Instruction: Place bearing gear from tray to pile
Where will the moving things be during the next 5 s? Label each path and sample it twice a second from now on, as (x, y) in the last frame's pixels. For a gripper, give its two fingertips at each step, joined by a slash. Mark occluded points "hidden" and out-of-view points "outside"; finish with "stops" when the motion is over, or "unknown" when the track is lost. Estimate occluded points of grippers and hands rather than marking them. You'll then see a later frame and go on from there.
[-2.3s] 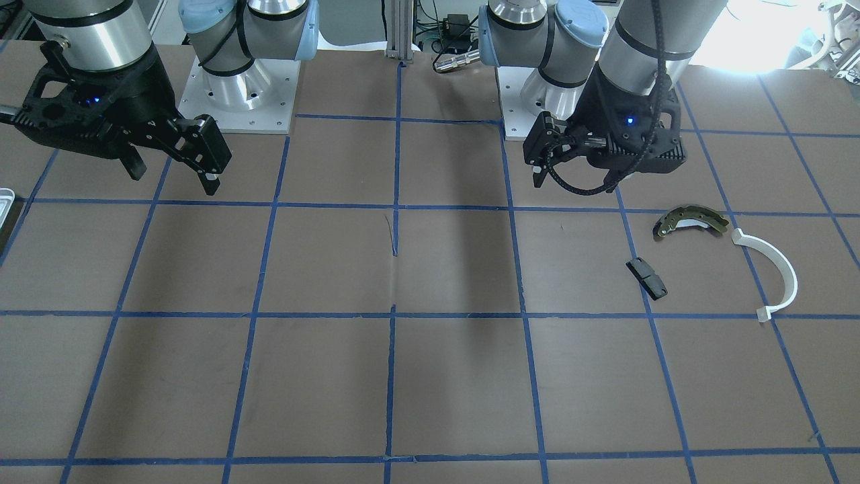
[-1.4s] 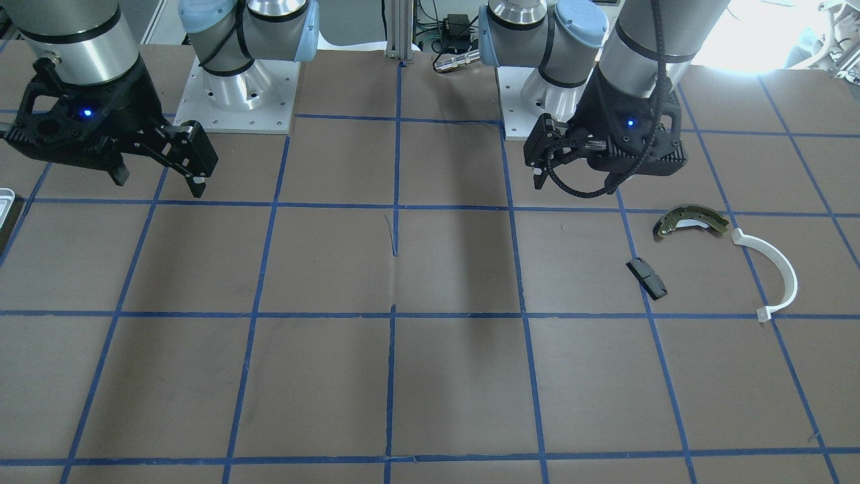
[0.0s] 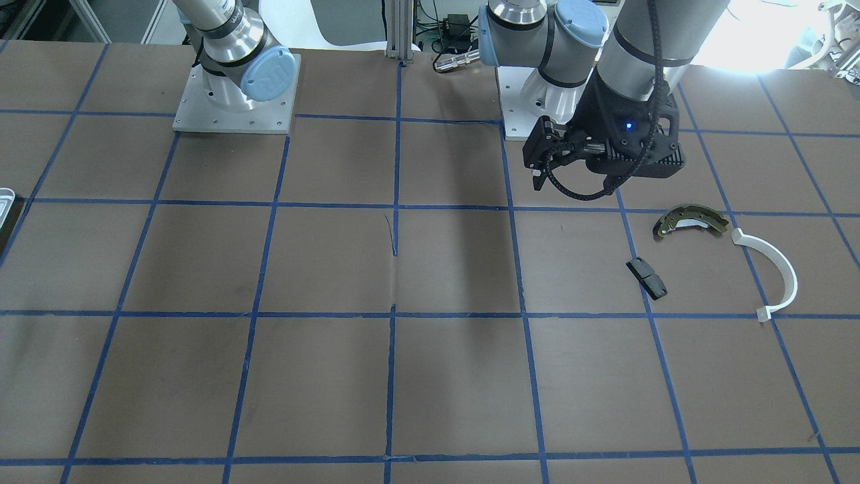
robot's right gripper: outside outside outside outside outside outside outside outside (88, 261)/(73, 268) (263, 293)/(248, 294) (365, 297)/(352, 296)

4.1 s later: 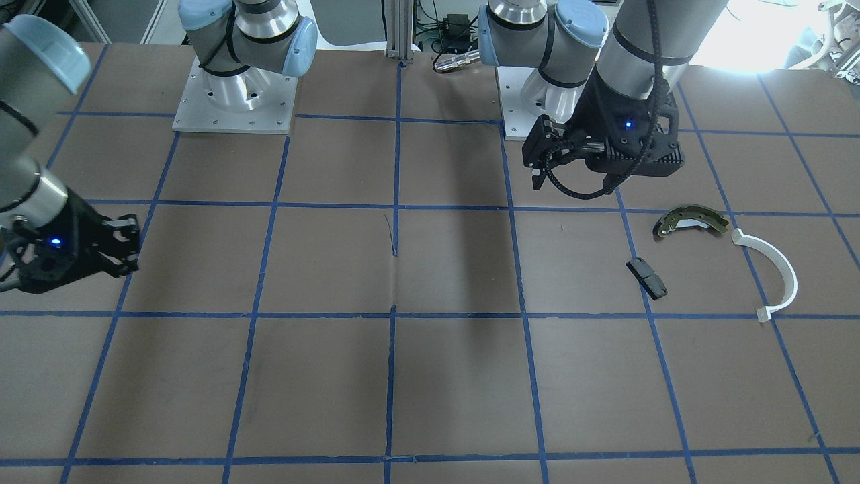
robot's left gripper: (601, 191)/(537, 187) (602, 191)/(537, 186) (601, 191)/(537, 186) (601, 191)/(537, 187) (593, 203)/(530, 200) (517, 247)/(458, 244) (440, 275)/(386, 276) (417, 289)/(369, 294) (417, 298)/(370, 304) (408, 303)/(378, 307) (400, 299)/(388, 300)
robot's right gripper: (125, 267)/(110, 273) (296, 297)/(282, 297) (375, 297)/(362, 296) (395, 298)/(382, 296) (385, 306)/(345, 306) (262, 291)/(204, 301) (74, 260)/(11, 280) outside outside outside outside

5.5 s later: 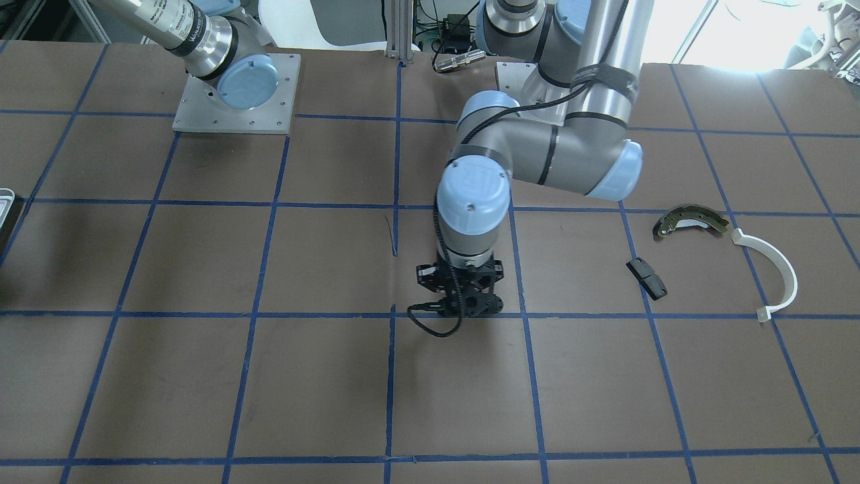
robot's left gripper: (465, 294)/(451, 295) (591, 295)/(578, 295) (691, 287)/(678, 286) (709, 271)/(697, 270) (721, 281)/(688, 278) (714, 285)/(667, 279) (676, 288)/(627, 285) (631, 288)/(581, 288) (546, 292)/(494, 293) (450, 290)/(402, 291) (415, 300)/(376, 302)
robot's right gripper: outside outside outside (88, 239)/(73, 240) (247, 269)/(234, 268) (368, 301)/(356, 299) (402, 305)/(387, 303) (383, 320)/(336, 315) (274, 254)/(211, 249) (234, 170)/(166, 165) (234, 168)/(167, 164)

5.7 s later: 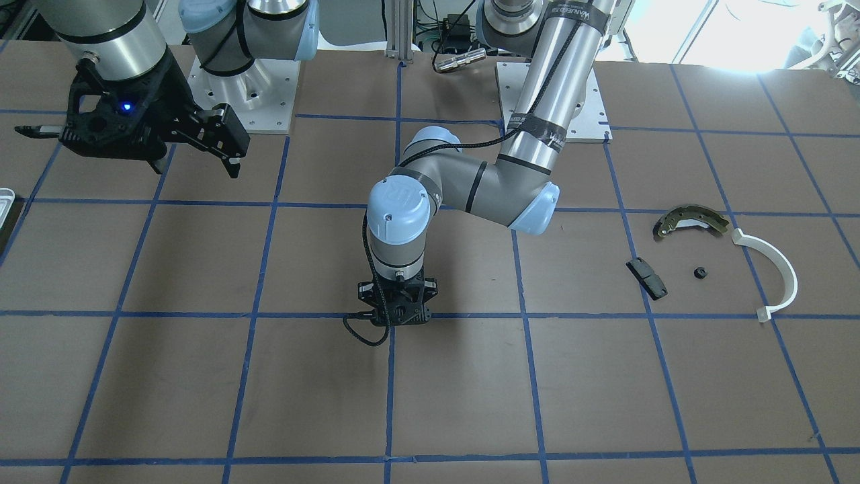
robot's left gripper: (403, 313)/(393, 314) (439, 312)/(430, 313) (587, 292)/(577, 292) (682, 277)/(673, 276) (690, 283)/(681, 282) (694, 283)/(677, 280) (718, 280)/(672, 274) (671, 255)/(613, 253) (573, 204)/(510, 204) (624, 181)/(559, 178) (651, 168)/(584, 166)

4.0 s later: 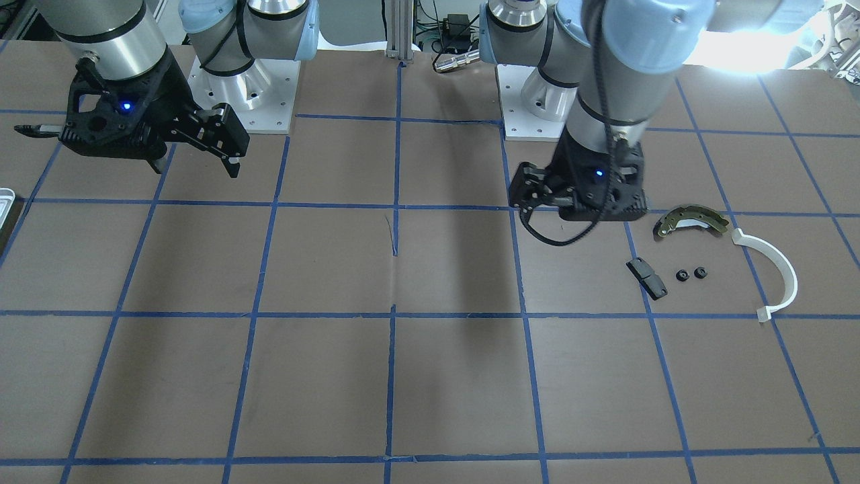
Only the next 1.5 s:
robot's left gripper: (574, 207)/(511, 207) (621, 183)/(556, 180) (650, 168)/(583, 166) (654, 169)/(588, 171)

